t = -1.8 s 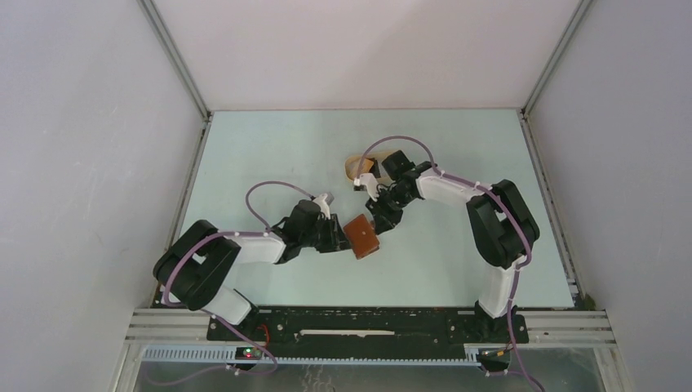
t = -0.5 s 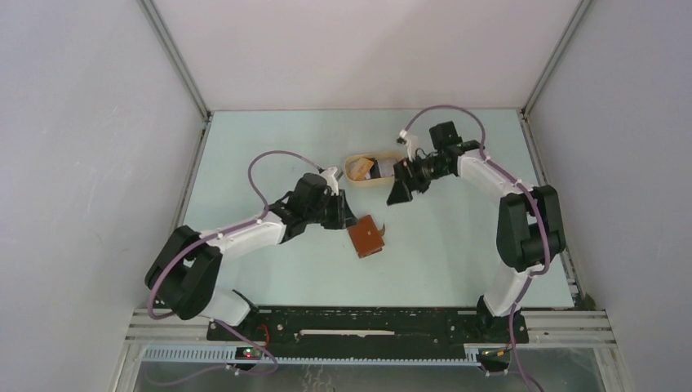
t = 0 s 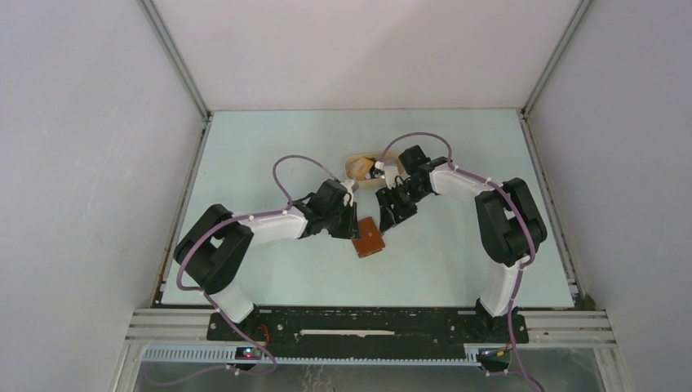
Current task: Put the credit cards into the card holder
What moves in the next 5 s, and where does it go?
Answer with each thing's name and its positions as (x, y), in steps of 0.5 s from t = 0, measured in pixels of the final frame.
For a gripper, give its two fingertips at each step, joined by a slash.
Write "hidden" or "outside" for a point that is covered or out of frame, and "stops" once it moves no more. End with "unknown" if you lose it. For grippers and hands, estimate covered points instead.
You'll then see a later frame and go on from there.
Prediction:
robot's left gripper: (358, 236)/(360, 236) (358, 236)/(360, 236) (358, 236)/(360, 236) (360, 237)/(361, 237) (367, 234)/(368, 234) (352, 229)/(354, 229) (347, 227)/(352, 227) (347, 228)/(353, 227) (347, 227)/(352, 227) (353, 230)/(354, 230) (353, 230)/(354, 230)
robot's right gripper: (381, 231)/(391, 226) (384, 230)/(389, 227) (389, 226)/(389, 226) (386, 222)/(386, 222) (376, 229)/(376, 229) (384, 222)/(384, 222) (382, 215)/(382, 215) (378, 220)/(378, 220) (378, 221)/(378, 221) (376, 227)/(376, 227) (377, 227)/(377, 227)

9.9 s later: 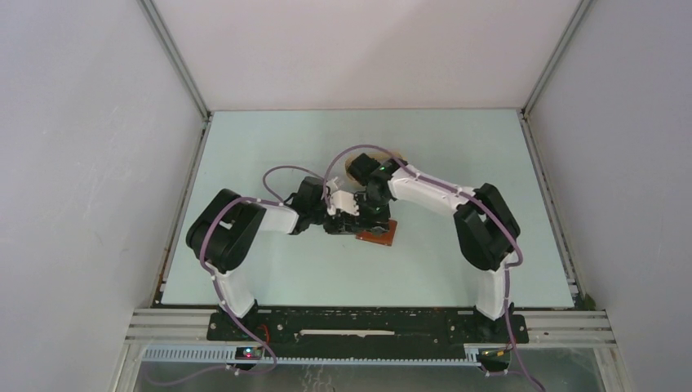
robot's right gripper: (377, 234)/(375, 218) (384, 214)/(385, 211) (377, 223)/(377, 223) (378, 219)/(378, 219) (376, 220)/(376, 220) (375, 224)/(377, 221) (385, 223)/(381, 207) (383, 229)/(380, 218) (382, 227)/(380, 221) stops

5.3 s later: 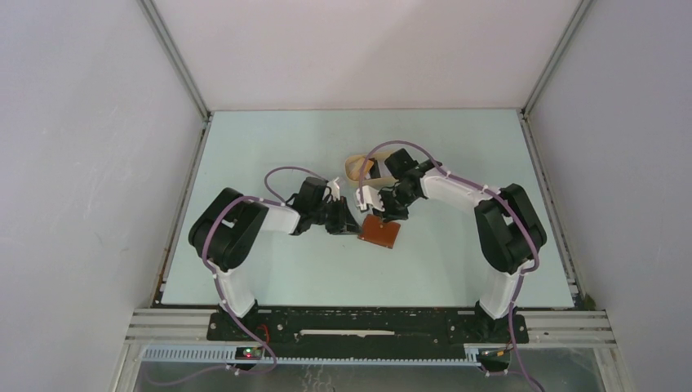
robot's left gripper: (362, 232)/(362, 232) (362, 232)/(362, 232) (362, 232)/(362, 231) (362, 232)/(362, 231) (363, 224)/(364, 223) (382, 223)/(382, 223) (384, 225)/(384, 225) stops

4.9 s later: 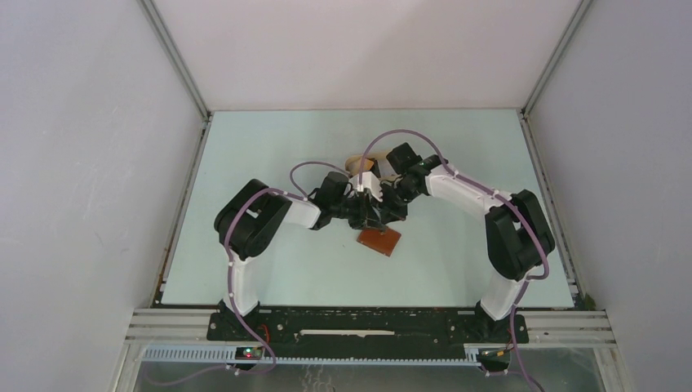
robot's right gripper: (382, 223)/(382, 223) (382, 226)/(382, 226) (386, 227)/(386, 227) (380, 229)/(380, 229) (381, 238)/(381, 238) (379, 222)/(379, 222) (383, 238)/(383, 238) (381, 227)/(381, 227) (380, 231)/(380, 231) (385, 226)/(385, 226) (383, 222)/(383, 222)

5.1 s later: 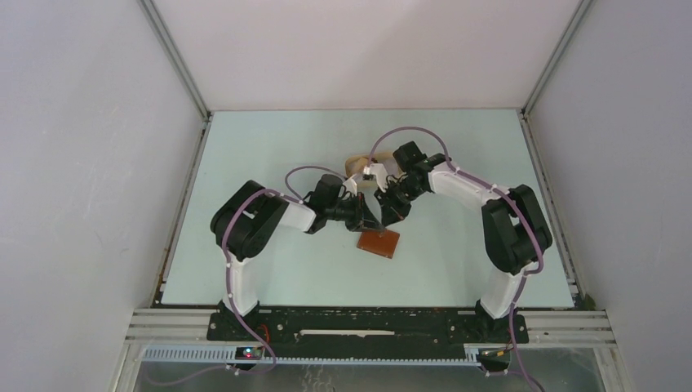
robot's right gripper: (383, 225)/(383, 225) (382, 229)/(382, 229) (383, 235)/(384, 233) (380, 239)/(379, 234) (381, 237)/(381, 237) stops

